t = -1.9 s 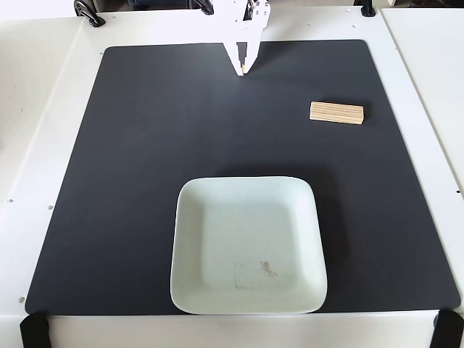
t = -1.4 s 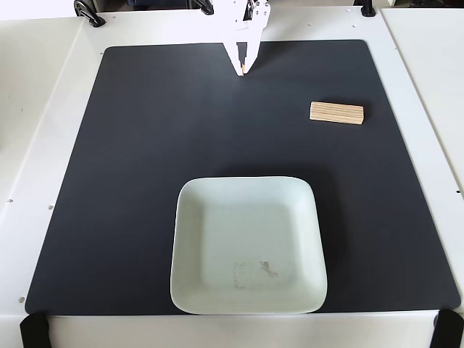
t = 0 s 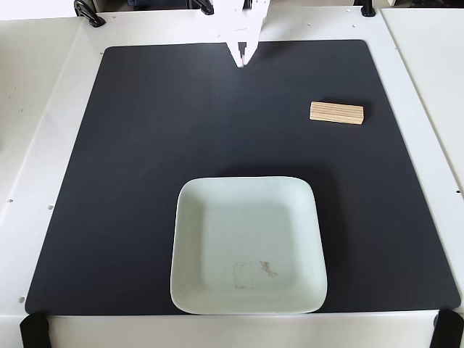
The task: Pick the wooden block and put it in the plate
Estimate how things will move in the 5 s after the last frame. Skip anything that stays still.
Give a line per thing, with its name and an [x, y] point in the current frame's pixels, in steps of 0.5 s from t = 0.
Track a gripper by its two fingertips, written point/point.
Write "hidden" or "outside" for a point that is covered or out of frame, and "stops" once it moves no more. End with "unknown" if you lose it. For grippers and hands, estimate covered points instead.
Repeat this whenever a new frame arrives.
wooden block: [336, 113] [336, 113] [336, 113] [336, 113] [336, 113] [336, 113] [338, 113] [339, 113] [340, 113] [305, 67] [281, 107]
white robot gripper: [240, 67]/[245, 65] [266, 77]/[269, 73] [291, 87]/[292, 82] [319, 83]/[318, 76] [325, 98]/[322, 84] [325, 119]/[320, 95] [333, 120]/[328, 99] [340, 121]/[335, 103] [347, 122]/[341, 107] [306, 72]/[311, 61] [272, 111]/[294, 100]

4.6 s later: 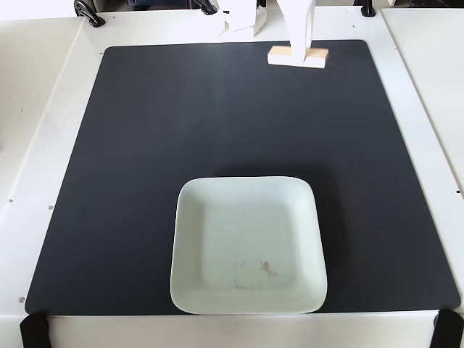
wooden block: [298, 57] [277, 120] [263, 212] [250, 219] [247, 232] [250, 244] stops
white robot gripper: [298, 62]/[305, 51] [265, 123]/[291, 112] [245, 215]/[278, 206] [233, 221]/[266, 214] [229, 223]/[283, 215] [231, 211]/[261, 207] [234, 143]/[241, 141] [236, 90]/[242, 87] [235, 80]/[240, 78] [234, 78]/[239, 76] [233, 76]/[238, 74]

